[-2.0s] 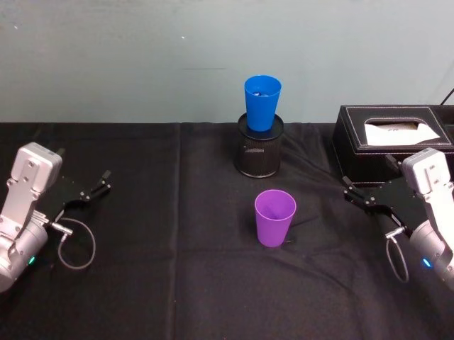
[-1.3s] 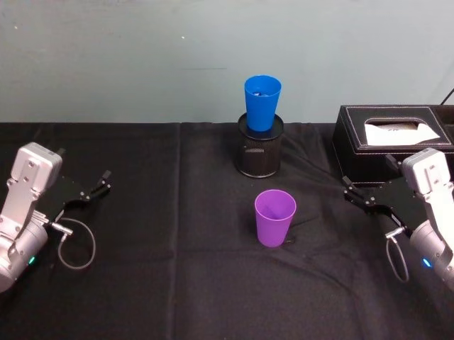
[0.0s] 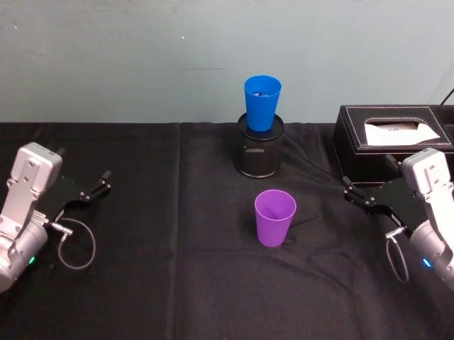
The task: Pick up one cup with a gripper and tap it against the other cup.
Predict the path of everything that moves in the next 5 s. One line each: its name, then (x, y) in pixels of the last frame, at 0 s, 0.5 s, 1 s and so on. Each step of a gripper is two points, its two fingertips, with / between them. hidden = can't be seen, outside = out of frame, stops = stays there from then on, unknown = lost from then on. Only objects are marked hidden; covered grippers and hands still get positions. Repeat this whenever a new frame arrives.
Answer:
right gripper: (345, 178)/(388, 157) (345, 178)/(388, 157) (345, 178)/(388, 157) (345, 178)/(388, 157) (346, 180)/(389, 158) (338, 204)/(378, 178) (308, 239)/(342, 208) (277, 238)/(308, 209) (262, 230)/(291, 203) (256, 224)/(285, 198) (258, 211)/(285, 190)

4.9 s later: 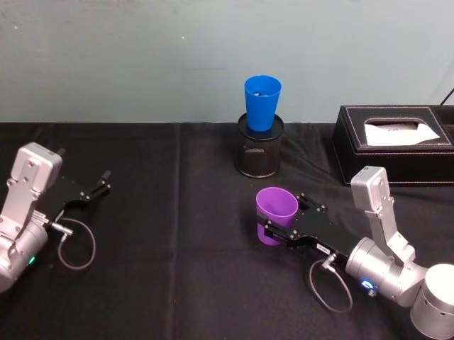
purple cup: (275, 215) (279, 189) (280, 178) stops
right gripper: (258, 217)/(284, 196) (260, 190)/(288, 167) (260, 179)/(290, 156) stops

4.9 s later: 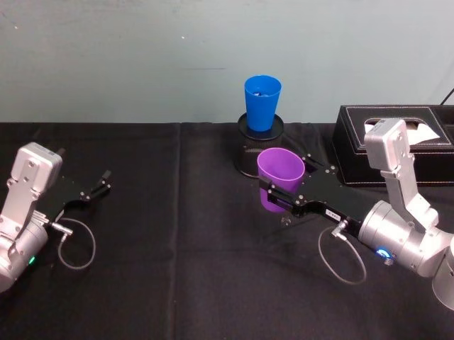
purple cup: (279, 179) (278, 176) (277, 147) (272, 134) (268, 133) (268, 131) (268, 129) stops
right gripper: (260, 180)/(289, 157) (258, 177)/(288, 153) (258, 146)/(287, 125) (254, 131)/(281, 113) (250, 128)/(277, 112) (250, 126)/(277, 110) (251, 124)/(277, 108) stops

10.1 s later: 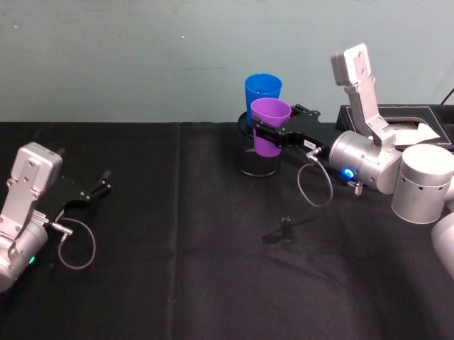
purple cup: (270, 126) (270, 126) (270, 126) (270, 126) (270, 126) (271, 133) (272, 139) (272, 150) (270, 180) (269, 204) (269, 206)
right gripper: (252, 121)/(278, 106) (252, 121)/(278, 106) (252, 121)/(278, 106) (252, 121)/(278, 106) (252, 121)/(278, 106) (253, 128)/(279, 112) (253, 136)/(281, 118) (254, 148)/(281, 129) (252, 180)/(281, 160) (255, 202)/(285, 181) (272, 184)/(309, 162)

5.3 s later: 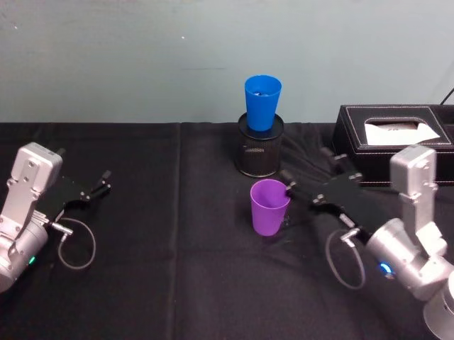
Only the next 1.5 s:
right gripper: (282, 173)/(323, 150) (297, 173)/(339, 154) (311, 173)/(355, 158) (323, 174)/(368, 161)

